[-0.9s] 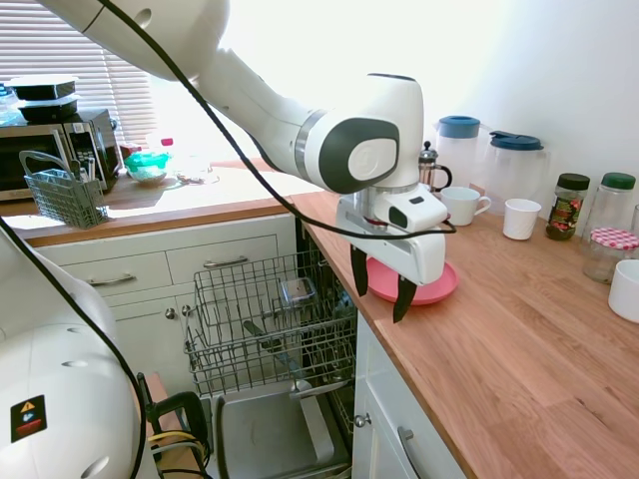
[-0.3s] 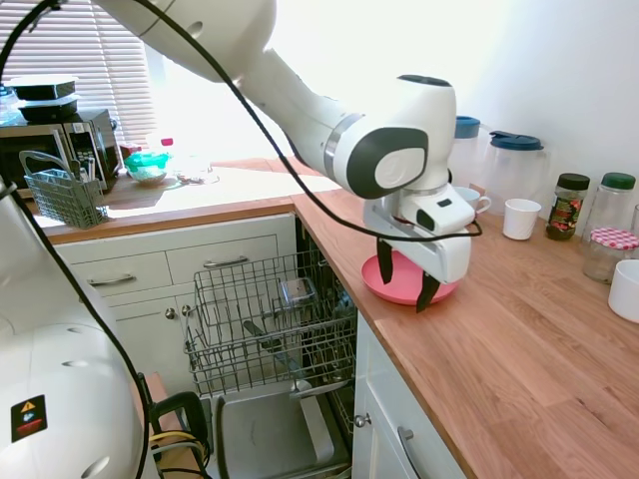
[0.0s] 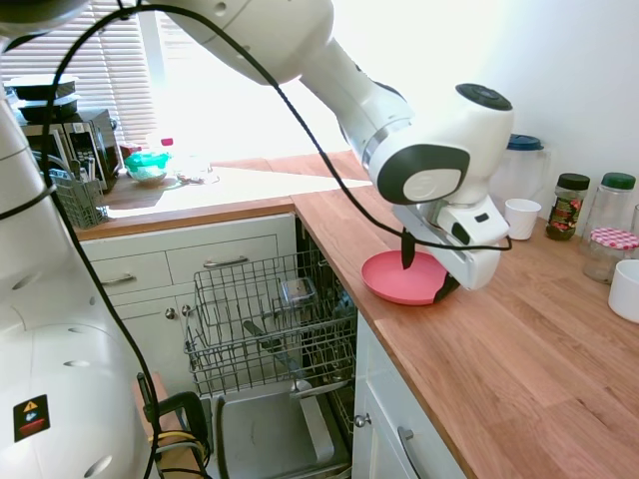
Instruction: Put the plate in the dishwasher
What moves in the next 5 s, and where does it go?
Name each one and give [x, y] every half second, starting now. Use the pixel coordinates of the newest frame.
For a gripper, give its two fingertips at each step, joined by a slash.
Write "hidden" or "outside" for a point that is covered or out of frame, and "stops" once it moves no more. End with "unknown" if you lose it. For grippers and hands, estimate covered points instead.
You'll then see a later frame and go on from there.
pink plate: [410, 277] [410, 277] [410, 277] [407, 275] [405, 269] [390, 250] [348, 206] [279, 228] [261, 251] [266, 277] [266, 296]
robot gripper: [405, 268]/[434, 302] [416, 272]/[440, 307] [422, 277]/[441, 305] [428, 286]/[438, 300] [430, 285]/[434, 292] [416, 259]/[418, 265] [376, 198]/[379, 202] [298, 212]/[300, 215] [269, 233]/[270, 236] [271, 257]/[271, 260] [269, 277]/[269, 280]

